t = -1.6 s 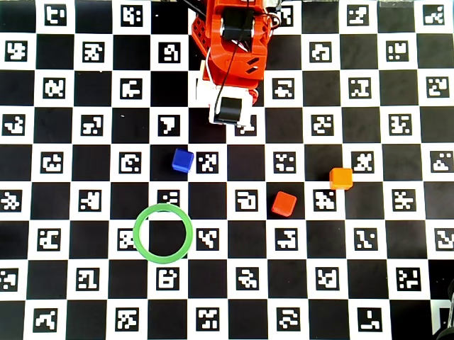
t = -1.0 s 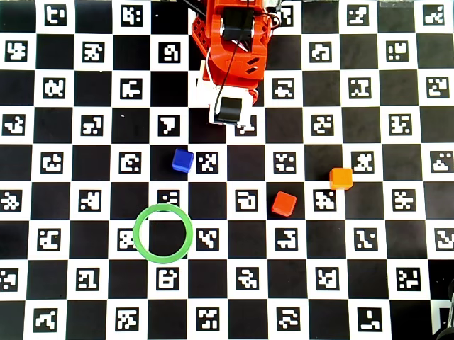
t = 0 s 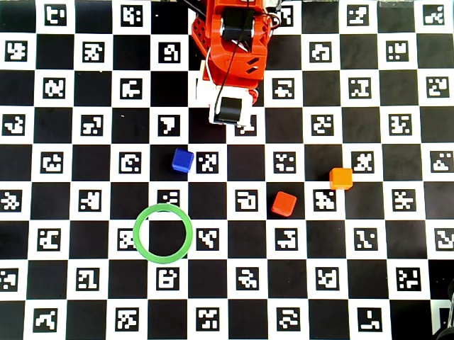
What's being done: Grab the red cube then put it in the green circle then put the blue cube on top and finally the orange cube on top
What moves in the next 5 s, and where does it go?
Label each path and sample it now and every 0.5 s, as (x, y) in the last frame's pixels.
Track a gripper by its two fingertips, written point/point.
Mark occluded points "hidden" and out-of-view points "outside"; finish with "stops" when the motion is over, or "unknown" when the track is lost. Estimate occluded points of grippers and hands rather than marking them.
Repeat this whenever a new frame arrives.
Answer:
red robot gripper: (238, 103)/(231, 102) (238, 103)/(231, 102) (238, 103)/(231, 102) (239, 108)/(232, 106) (240, 117)/(234, 113) (261, 123)/(257, 117) (292, 166)/(288, 139) (304, 212)/(304, 174) (296, 218)/(299, 181) (288, 225)/(294, 188) (279, 232)/(289, 195)

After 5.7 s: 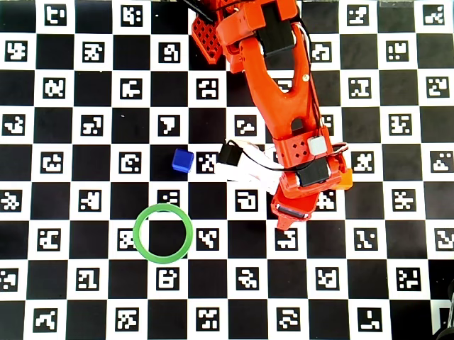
red robot gripper: (282, 229)/(288, 195) (280, 221)/(287, 195) (279, 216)/(283, 193) (260, 218)/(261, 194) (227, 226)/(228, 203) (192, 236)/(193, 212) (163, 244)/(165, 221) stops

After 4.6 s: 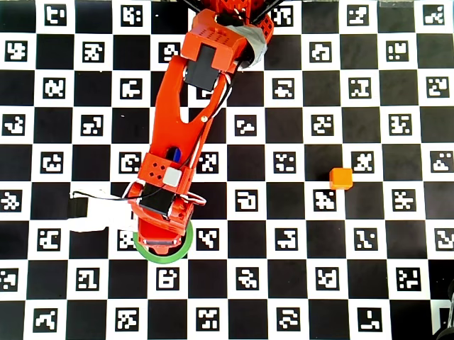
red robot gripper: (161, 247)/(163, 224) (161, 246)/(163, 222) (161, 254)/(163, 222) (161, 266)/(163, 222) (159, 260)/(164, 216) (155, 242)/(163, 200) (148, 209)/(161, 168) (155, 195)/(168, 155) (166, 185)/(177, 147) (172, 185)/(183, 146) (174, 190)/(184, 150)

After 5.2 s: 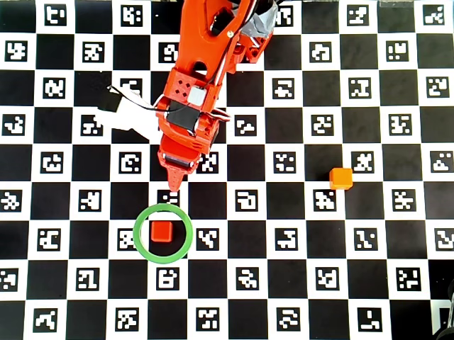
red robot gripper: (174, 191)/(184, 151) (176, 181)/(184, 151) (177, 178)/(184, 151) (177, 174)/(182, 153) (169, 183)/(174, 161) (160, 207)/(164, 184) (164, 237)/(166, 214) (156, 249)/(159, 226) (150, 252)/(154, 228) (155, 249)/(158, 226) (159, 248)/(161, 225)

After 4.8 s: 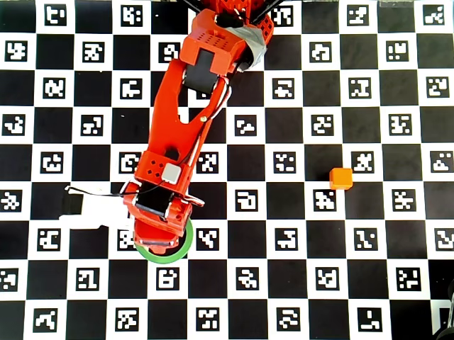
red robot gripper: (158, 249)/(161, 225) (160, 248)/(162, 224) (158, 267)/(162, 223) (160, 264)/(165, 218) (192, 242)/(198, 198) (224, 220)/(231, 177) (301, 200)/(300, 160) (351, 191)/(348, 154) (365, 193)/(360, 157) (363, 206)/(358, 168) (357, 206)/(353, 168)

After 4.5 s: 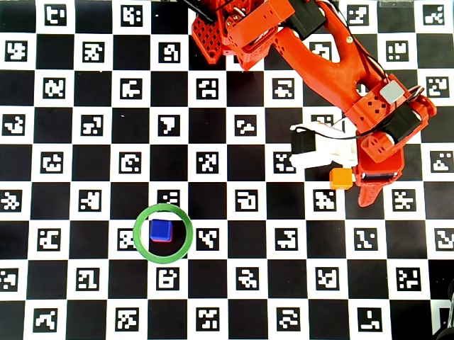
red robot gripper: (363, 206)/(358, 168) (357, 206)/(353, 168) (351, 207)/(348, 169) (345, 205)/(344, 169) (343, 195)/(343, 168) (328, 197)/(330, 172) (302, 200)/(306, 177) (261, 207)/(264, 183) (220, 218)/(222, 195) (187, 241)/(188, 218) (172, 246)/(173, 223)

